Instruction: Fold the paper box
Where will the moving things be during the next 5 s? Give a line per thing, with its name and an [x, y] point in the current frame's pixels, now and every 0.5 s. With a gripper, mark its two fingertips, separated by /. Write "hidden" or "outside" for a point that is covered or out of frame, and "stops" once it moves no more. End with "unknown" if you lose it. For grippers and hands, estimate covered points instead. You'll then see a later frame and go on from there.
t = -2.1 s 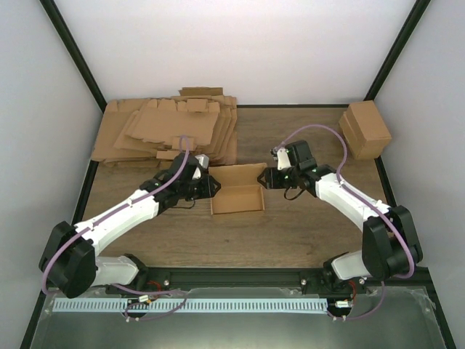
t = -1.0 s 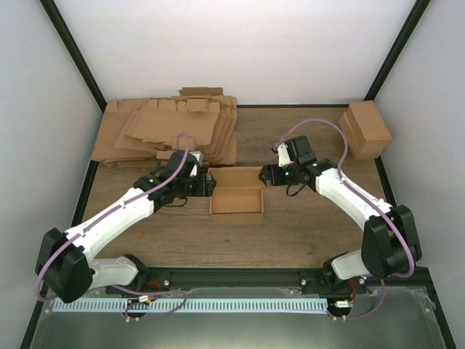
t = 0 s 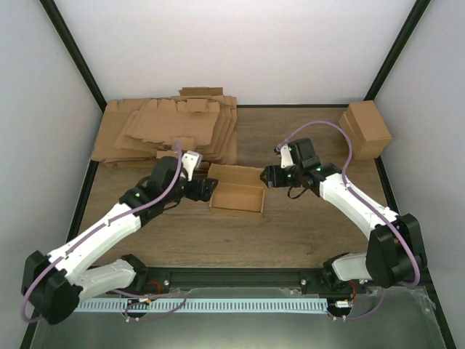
brown cardboard box: [237, 191] [237, 192] [240, 194] [241, 195] [244, 199] [242, 201] [243, 201] [245, 205] [247, 205] [248, 210] [246, 210]
robot's left gripper: [194, 173]/[218, 182] [198, 177]/[221, 185] [207, 177]/[222, 182] [213, 181]/[222, 182] [216, 187]/[226, 185] [209, 190]/[227, 185] [215, 197]/[225, 195] [220, 202]/[227, 201] [210, 207]/[229, 205] [202, 196]/[223, 195] [227, 202]/[243, 205]
robot's right gripper: [261, 177]/[276, 176] [260, 178]/[275, 177] [263, 184]/[277, 184] [261, 184]/[270, 185] [259, 187]/[266, 188] [263, 191]/[270, 192] [263, 190]/[269, 190] [265, 198]/[268, 198] [268, 199]/[271, 199] [267, 202]/[270, 202] [265, 205]/[277, 205]

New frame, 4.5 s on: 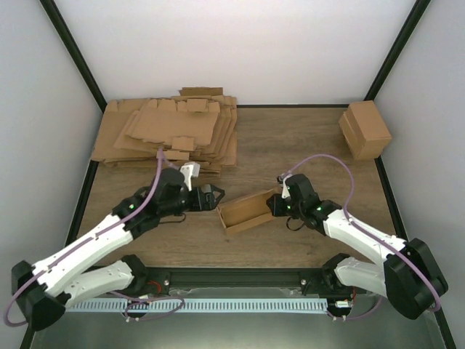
brown cardboard box: [248, 211] [246, 210] [247, 212] [248, 213] [247, 212] [245, 211] [242, 209] [243, 197] stops
robot's left gripper: [204, 194]/[225, 193] [228, 203]/[243, 206] [228, 206]/[243, 210] [229, 209]/[244, 213] [228, 204]/[243, 209] [213, 205]/[231, 208] [214, 215]/[225, 213] [218, 200]/[226, 199] [211, 193]/[224, 192] [213, 204]/[225, 203] [212, 202]/[223, 201]
robot's right gripper: [267, 202]/[270, 202] [264, 206]/[278, 206] [260, 201]/[279, 200] [260, 191]/[275, 191] [262, 203]/[271, 204] [259, 201]/[274, 201] [260, 202]/[269, 202] [260, 197]/[270, 197] [262, 193]/[277, 193] [265, 205]/[280, 206] [261, 197]/[278, 196]

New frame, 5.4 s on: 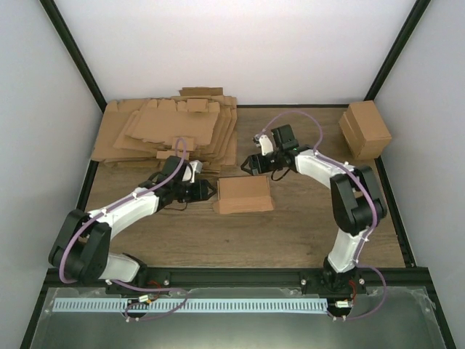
brown cardboard box: [244, 195] [241, 201] [242, 191] [243, 181] [243, 180] [245, 182] [243, 187] [242, 189] [242, 189] [241, 189] [234, 195]
robot's left gripper: [206, 193]/[216, 191] [206, 192]/[216, 191] [206, 191]/[215, 190] [204, 180]/[214, 178] [219, 199]/[226, 198] [228, 186]/[236, 183] [230, 185]/[238, 182] [229, 187]/[237, 184] [228, 187]/[237, 185] [229, 186]/[237, 184] [206, 175]/[218, 174]
robot's right gripper: [242, 168]/[254, 165] [239, 183]/[245, 182] [240, 185]/[245, 183] [245, 177]/[250, 177] [245, 176]/[250, 175] [244, 176]/[249, 176] [243, 184]/[248, 184] [255, 175]/[263, 174] [242, 184]/[260, 176] [242, 205]/[257, 196] [242, 204]/[252, 197]

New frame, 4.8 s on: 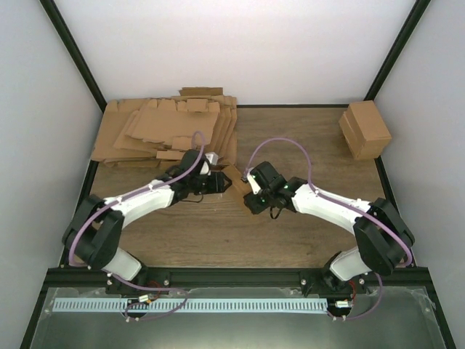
brown cardboard box: [240, 189] [222, 208] [223, 204] [223, 203] [223, 203] [223, 203] [225, 204] [226, 207] stops
robot's left gripper: [220, 183]/[231, 182] [190, 172]/[206, 174] [186, 183]/[199, 189] [193, 181]/[204, 188] [203, 180]/[206, 183] [204, 185]/[205, 185] [203, 189]/[204, 189] [203, 191]/[203, 191] [205, 192]/[206, 192] stops
robot's right gripper: [245, 204]/[256, 196] [232, 218]/[240, 208] [234, 217]/[242, 206] [233, 218]/[244, 203] [233, 217]/[244, 203] [233, 216]/[244, 203] [233, 215]/[245, 201] [236, 203]/[253, 191] [251, 215]/[266, 211] [252, 212]/[262, 211] [252, 212]/[257, 212]

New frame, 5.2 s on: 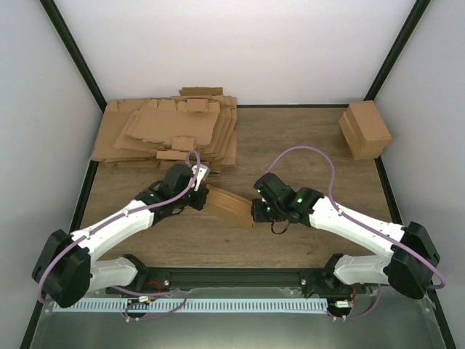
robot's left gripper: [208, 191]/[208, 191] [208, 191]/[208, 191] [208, 191]/[208, 191] [208, 192]/[208, 192] [206, 194]/[209, 196] [194, 187]/[211, 194] [177, 178]/[201, 171] [197, 195]/[213, 183] [199, 202]/[212, 190] [202, 203]/[211, 194] [199, 201]/[213, 187]
robot's right gripper: [252, 213]/[256, 213] [257, 214]/[257, 214] [256, 214]/[256, 214] [255, 215]/[256, 216] [248, 214]/[259, 213] [249, 198]/[266, 198] [255, 197]/[269, 201] [254, 203]/[268, 211] [255, 204]/[267, 213] [256, 210]/[266, 216] [252, 200]/[267, 209]

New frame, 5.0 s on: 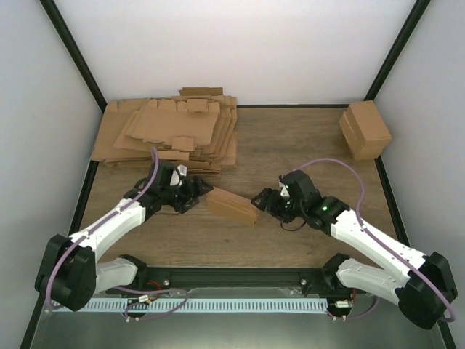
robot's left gripper: [199, 201]/[213, 188] [203, 201]/[211, 194] [203, 200]/[212, 193] [204, 197]/[211, 191] [200, 198]/[211, 191] [192, 196]/[209, 187] [201, 208]/[215, 192] [212, 213]/[224, 196] [205, 198]/[215, 191] [211, 196]/[213, 195] [208, 194]/[210, 194]
robot's right gripper: [252, 201]/[267, 209] [257, 208]/[266, 213] [256, 210]/[268, 216] [257, 210]/[267, 215] [255, 211]/[266, 216] [253, 215]/[264, 218] [248, 223]/[259, 224] [246, 227]/[259, 227] [252, 219]/[267, 222] [251, 223]/[267, 228] [251, 218]/[263, 227]

